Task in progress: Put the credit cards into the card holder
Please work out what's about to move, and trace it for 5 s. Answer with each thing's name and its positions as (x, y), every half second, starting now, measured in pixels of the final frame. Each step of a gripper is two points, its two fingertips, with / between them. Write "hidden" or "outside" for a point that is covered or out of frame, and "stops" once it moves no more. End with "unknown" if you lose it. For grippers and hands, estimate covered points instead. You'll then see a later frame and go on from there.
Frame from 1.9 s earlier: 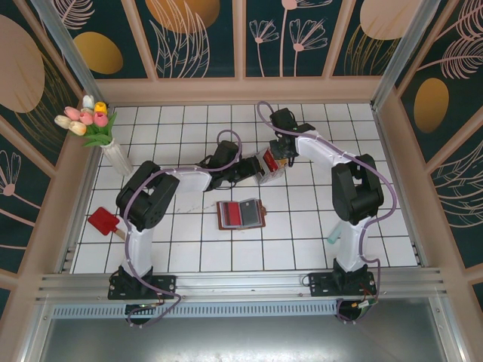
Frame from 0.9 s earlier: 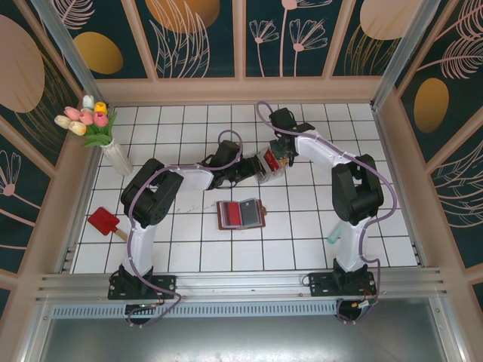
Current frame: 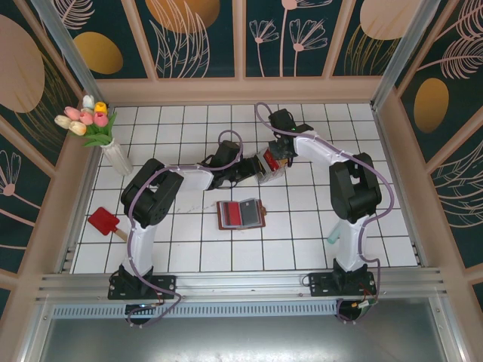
robot's right gripper: (278, 153)/(287, 151) (280, 152)/(287, 150) (280, 151)/(288, 150) (279, 153)/(284, 153) (271, 153)/(278, 152) (270, 156)/(279, 156) (268, 153)/(275, 154) stops

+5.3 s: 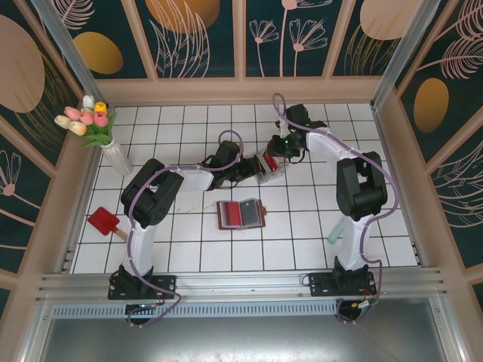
robot's right gripper: (269, 153)/(274, 153) (269, 152)/(274, 153) (269, 152)/(274, 152) (270, 152)/(274, 152) (273, 151)/(273, 151) (278, 147)/(279, 147) (283, 148)/(284, 148) (281, 151)/(282, 151) (280, 151)/(281, 151) (279, 150)/(279, 150) (283, 147)/(283, 147)

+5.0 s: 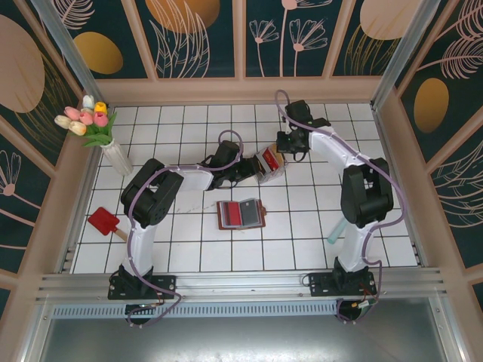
gold credit card with black stripe: (278, 153) (283, 147) (275, 142) (267, 140) (264, 140) (263, 143) (240, 178) (234, 205) (234, 206) stops
robot's left gripper: (251, 172)/(258, 168) (247, 173)/(256, 169) (247, 162)/(257, 156) (257, 145)/(260, 138) (258, 146)/(258, 144) (255, 147)/(255, 146) (235, 181)/(235, 181) (229, 208)/(229, 207) (229, 210)/(229, 209) stops
robot's right gripper: (283, 147)/(283, 147) (288, 139)/(288, 139) (283, 137)/(283, 138) (273, 135)/(273, 135) (272, 135)/(272, 135) (272, 140)/(273, 140) (265, 179)/(273, 182) (263, 197)/(271, 200) stops

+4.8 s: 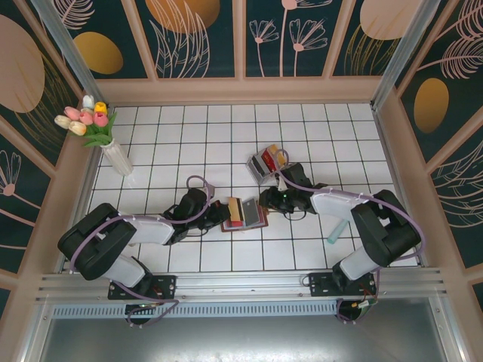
gold credit card with black stripe: (235, 210) (236, 209) (237, 209) (238, 210) (239, 212) (243, 212) (244, 213) (245, 214) (250, 210) (254, 210) (255, 211)
robot's left gripper: (231, 212)/(231, 212) (231, 212)/(232, 212) (231, 212)/(232, 212) (233, 212)/(233, 212) (234, 215)/(235, 214) (238, 216)/(238, 216) (237, 221)/(238, 221) (238, 217)/(238, 217) (245, 212)/(246, 212) (245, 213)/(250, 211) (243, 200)/(251, 198)
robot's right gripper: (260, 202)/(268, 205) (263, 191)/(267, 192) (255, 204)/(256, 204) (260, 207)/(261, 207) (261, 207)/(261, 207) (261, 206)/(262, 206) (261, 206)/(261, 206) (261, 206)/(261, 206) (260, 205)/(262, 205) (261, 202)/(266, 203) (270, 199)/(275, 201)

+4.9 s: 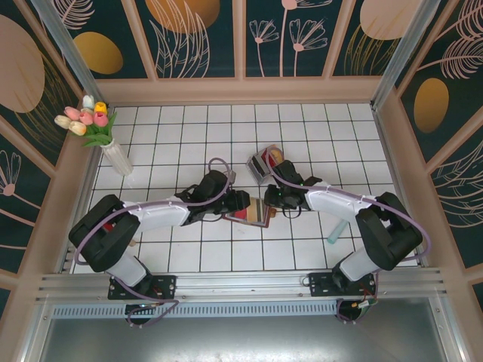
robot's left gripper: (242, 202)/(249, 201) (243, 201)/(252, 200) (247, 202)/(253, 201) (244, 200)/(252, 198) (242, 202)/(250, 200) (244, 203)/(249, 202) (250, 204)/(255, 203) (236, 193)/(247, 191) (219, 202)/(232, 199) (229, 205)/(237, 202) (236, 203)/(236, 203)
robot's right gripper: (269, 199)/(274, 200) (269, 203)/(274, 205) (268, 204)/(271, 204) (267, 204)/(271, 204) (268, 204)/(271, 204) (268, 204)/(271, 205) (267, 204)/(270, 204) (269, 201)/(275, 202) (255, 195)/(257, 196) (250, 202)/(250, 202) (249, 201)/(250, 201)

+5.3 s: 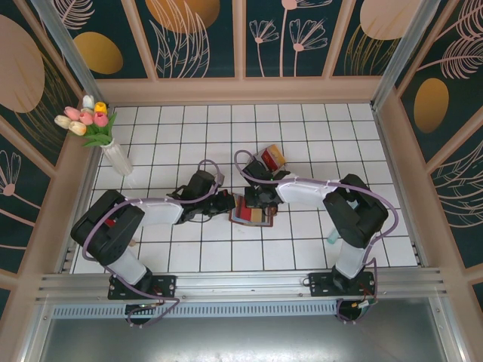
gold credit card with black stripe: (258, 212) (254, 210) (251, 209) (250, 208) (249, 207) (250, 207) hidden hidden hidden hidden hidden
robot's left gripper: (234, 204)/(235, 203) (232, 202)/(233, 201) (228, 201)/(229, 201) (228, 202)/(229, 201) (227, 198)/(227, 198) (237, 193)/(239, 193) (255, 199)/(263, 198) (254, 200)/(266, 199) (235, 198)/(247, 196) (239, 207)/(250, 206) (242, 207)/(251, 205)
robot's right gripper: (254, 202)/(255, 202) (256, 194)/(263, 194) (256, 201)/(270, 202) (266, 201)/(270, 201) (269, 200)/(269, 200) (265, 199)/(265, 199) (269, 200)/(269, 200) (273, 199)/(273, 200) (272, 198)/(272, 198) (272, 198)/(272, 198) (264, 199)/(264, 199)

